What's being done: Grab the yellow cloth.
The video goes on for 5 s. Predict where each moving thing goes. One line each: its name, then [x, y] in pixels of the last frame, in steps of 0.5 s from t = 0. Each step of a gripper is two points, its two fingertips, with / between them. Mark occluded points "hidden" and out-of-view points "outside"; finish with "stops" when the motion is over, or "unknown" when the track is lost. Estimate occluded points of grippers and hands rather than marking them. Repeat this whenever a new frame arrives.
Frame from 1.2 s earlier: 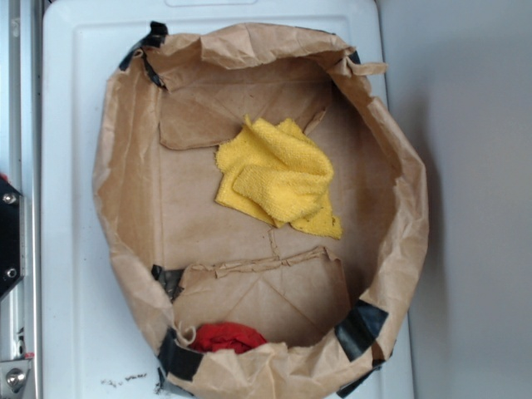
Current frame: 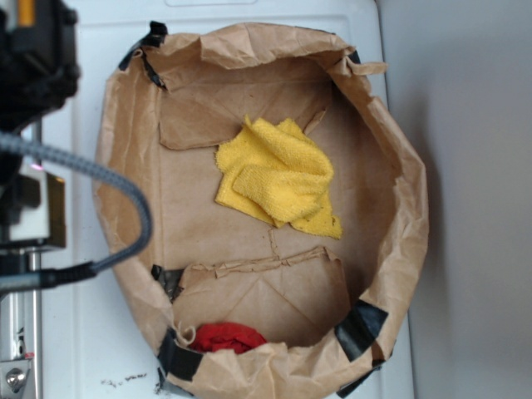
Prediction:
black robot gripper: [4, 213]/[58, 212] [31, 208]/[83, 207] [175, 186]/[216, 183] [241, 192]/[276, 190] [270, 191]/[301, 187] [285, 164]/[316, 160] [288, 198]/[312, 195] [301, 188]/[327, 186] [279, 179]/[311, 176] [205, 168]/[246, 166] [232, 172]/[272, 170]

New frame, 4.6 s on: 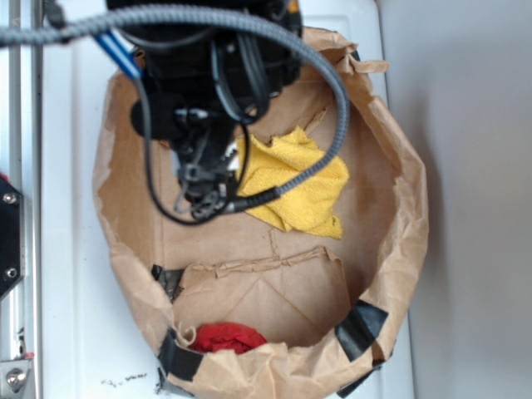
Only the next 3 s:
yellow cloth: [284, 181] [284, 181] [284, 181] [284, 181] [284, 181] [286, 185] [266, 166]
black robot gripper: [190, 166]/[234, 164] [242, 174]/[281, 172] [277, 183]/[311, 181] [286, 194]/[315, 192] [295, 204]/[318, 202] [292, 198]/[307, 196] [264, 176]/[278, 176]

